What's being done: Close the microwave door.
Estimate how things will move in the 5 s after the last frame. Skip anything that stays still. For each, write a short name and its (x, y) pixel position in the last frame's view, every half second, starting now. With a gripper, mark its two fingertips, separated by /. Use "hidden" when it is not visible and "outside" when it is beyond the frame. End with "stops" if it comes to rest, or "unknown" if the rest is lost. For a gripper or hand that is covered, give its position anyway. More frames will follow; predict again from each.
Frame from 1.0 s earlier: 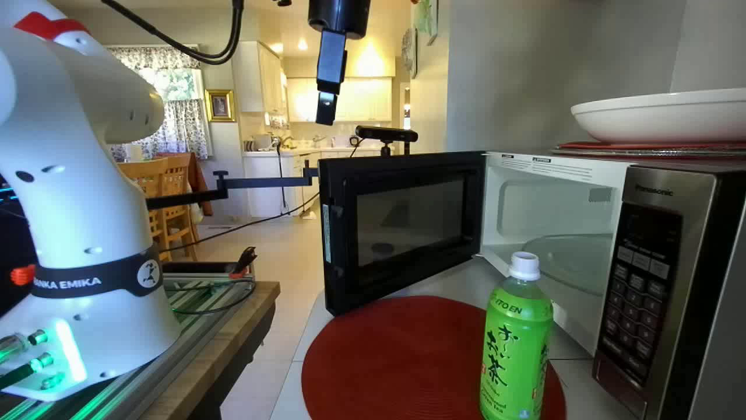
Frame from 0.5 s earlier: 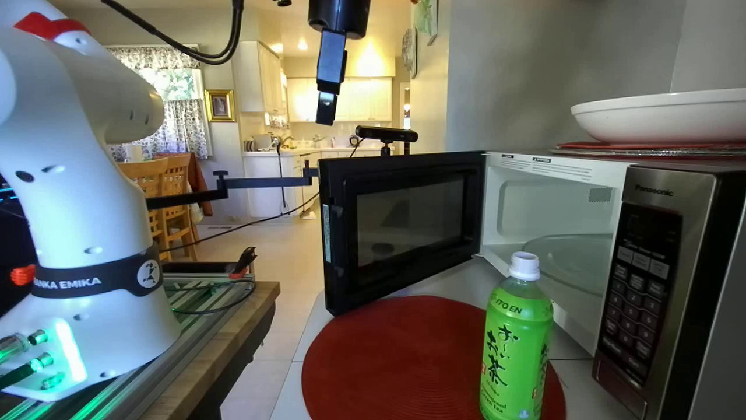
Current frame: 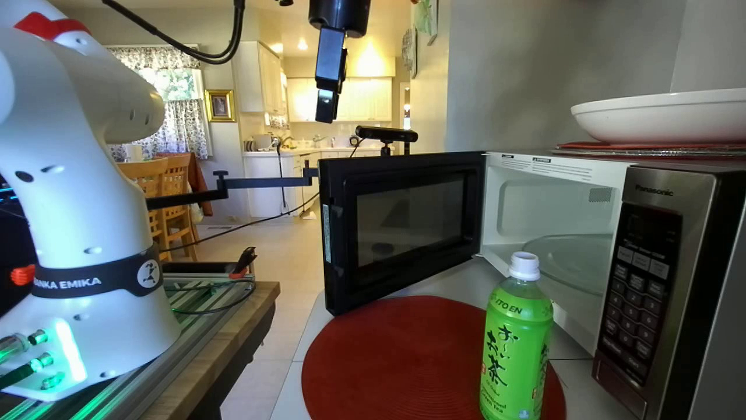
gripper: (325, 122)/(329, 120) (309, 115)/(323, 113) (304, 116)/(323, 111) (297, 118)/(319, 115) (297, 129)/(320, 126) (304, 147)/(327, 139) (319, 152)/(339, 142) (325, 151)/(344, 141) (320, 160)/(339, 150) (323, 165)/(341, 157) (341, 166)/(354, 156)

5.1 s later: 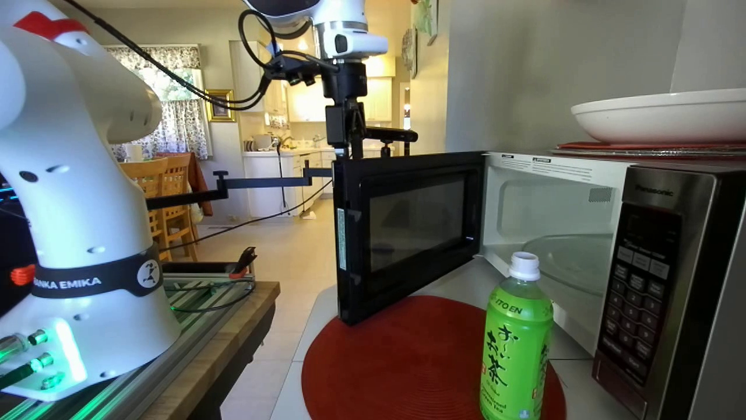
black microwave door: (409, 226) (422, 230) (442, 237) (467, 241) (494, 242) (521, 244) (532, 244) (539, 244) stops
gripper: (345, 169)/(357, 159) (367, 180)/(372, 170) (390, 183)/(390, 176) (426, 178)/(418, 175) (455, 181)/(441, 179) (465, 188)/(449, 186) (462, 192)/(448, 189) (462, 192)/(448, 189) (434, 194)/(426, 188) (402, 164)/(400, 162) (399, 161)/(397, 160)

